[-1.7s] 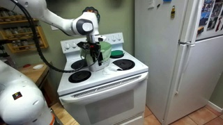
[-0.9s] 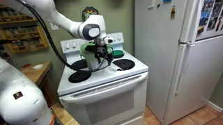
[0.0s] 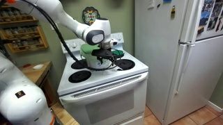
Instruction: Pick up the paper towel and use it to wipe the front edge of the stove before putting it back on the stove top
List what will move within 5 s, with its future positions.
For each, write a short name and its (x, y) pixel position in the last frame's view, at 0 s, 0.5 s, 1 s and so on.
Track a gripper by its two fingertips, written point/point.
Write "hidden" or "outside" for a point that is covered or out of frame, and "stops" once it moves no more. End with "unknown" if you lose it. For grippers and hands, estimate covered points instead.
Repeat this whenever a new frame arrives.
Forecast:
white paper towel: (111, 69) (111, 69) (110, 70) (110, 70) (110, 70) (115, 71) (121, 73) (125, 78) (128, 84) (124, 90) (117, 93)
gripper: (112, 66)/(102, 64) (111, 63)/(101, 64) (112, 66)/(102, 68) (111, 68)/(102, 70) (110, 70)/(105, 72) (110, 72)/(110, 72) (118, 74)/(118, 74) (125, 78)/(125, 78) (123, 83)/(122, 83) (119, 88)/(118, 88) (111, 92)/(111, 92)

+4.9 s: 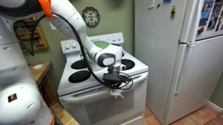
white paper towel: (117, 93) (115, 91) (114, 88) (115, 86) (122, 84) (128, 83) (124, 85) (117, 87) (108, 90) (109, 90) (120, 87)
gripper: (112, 92)/(112, 92) (105, 91)/(104, 91) (101, 89)/(101, 89) (111, 85)/(110, 85) (119, 83)/(119, 83) (126, 82)/(126, 82) (126, 83)/(126, 83) (113, 87)/(113, 87) (102, 91)/(102, 90) (105, 89)/(104, 89) (116, 87)/(116, 87)

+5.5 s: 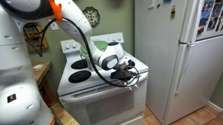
white paper towel: (130, 85) (126, 87) (122, 89) (116, 90) (108, 91) (112, 82) (109, 71) (106, 71) (103, 72) stops
gripper: (127, 83)/(126, 83) (127, 85)/(127, 85) (122, 87)/(121, 87) (111, 90)/(110, 90) (102, 90)/(102, 90) (107, 81)/(107, 81) (105, 67)/(105, 68) (104, 68)/(101, 68) (108, 66)/(99, 66) (109, 61)/(98, 62) (110, 58)/(99, 58)

